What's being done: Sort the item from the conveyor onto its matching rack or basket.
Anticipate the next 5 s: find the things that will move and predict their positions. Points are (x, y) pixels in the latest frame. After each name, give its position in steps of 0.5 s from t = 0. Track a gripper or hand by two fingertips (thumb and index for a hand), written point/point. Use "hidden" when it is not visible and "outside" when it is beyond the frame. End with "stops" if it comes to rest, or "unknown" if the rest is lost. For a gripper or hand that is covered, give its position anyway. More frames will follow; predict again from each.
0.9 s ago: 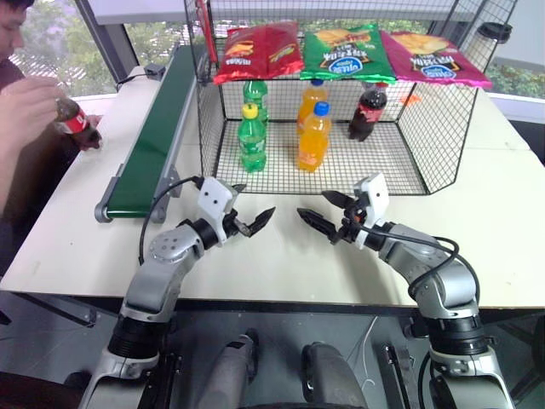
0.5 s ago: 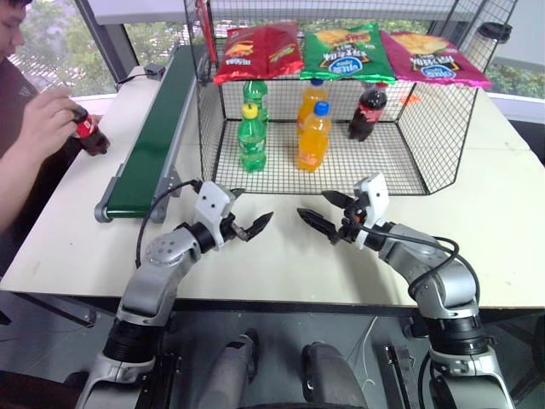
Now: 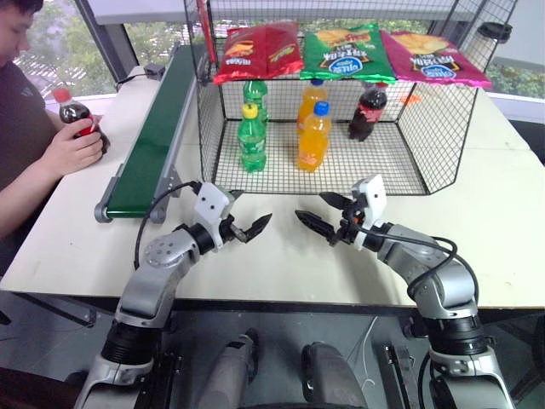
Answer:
cola bottle with red cap: (81, 123) (81, 123) (146, 36) (176, 49) (168, 66) (159, 88) (146, 114) (128, 149) (110, 160) (150, 138) (257, 179)
left gripper: (244, 191)/(272, 213) (245, 190)/(274, 213) (210, 153)/(248, 177) (122, 150)/(166, 159) (104, 173)/(148, 175) (100, 178)/(145, 179) (109, 173)/(154, 174) (114, 174)/(156, 176) (110, 167)/(151, 170) (158, 150)/(195, 157) (261, 188)/(283, 208)
right gripper: (295, 210)/(318, 193) (294, 211)/(318, 194) (288, 206)/(310, 183) (284, 177)/(306, 156) (278, 191)/(299, 168) (276, 212)/(293, 183) (272, 232)/(287, 197) (272, 234)/(286, 198) (272, 232)/(287, 197) (276, 208)/(294, 172) (279, 195)/(299, 156)
human hand on the left: (78, 122)/(92, 122) (78, 123)/(93, 124) (142, 31)/(159, 30) (173, 49)/(191, 49) outside outside outside outside outside outside outside

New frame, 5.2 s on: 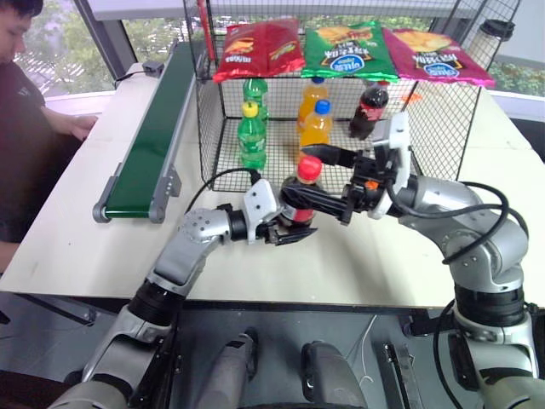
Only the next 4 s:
cola bottle with red cap: (300, 195) (308, 194) (305, 186) (344, 153) (373, 143) stops
left gripper: (302, 203)/(318, 228) (309, 203)/(324, 229) (300, 177)/(323, 217) (275, 173)/(298, 206) (269, 159)/(298, 187) (275, 165)/(304, 193) (273, 165)/(302, 193) (264, 173)/(293, 199) (246, 190)/(275, 212)
right gripper: (280, 190)/(301, 149) (289, 175)/(297, 157) (287, 163)/(296, 147) (333, 120)/(348, 111) (367, 110)/(384, 103) (365, 112)/(386, 104) (359, 112)/(388, 103) (344, 144)/(377, 133) (307, 207)/(331, 190)

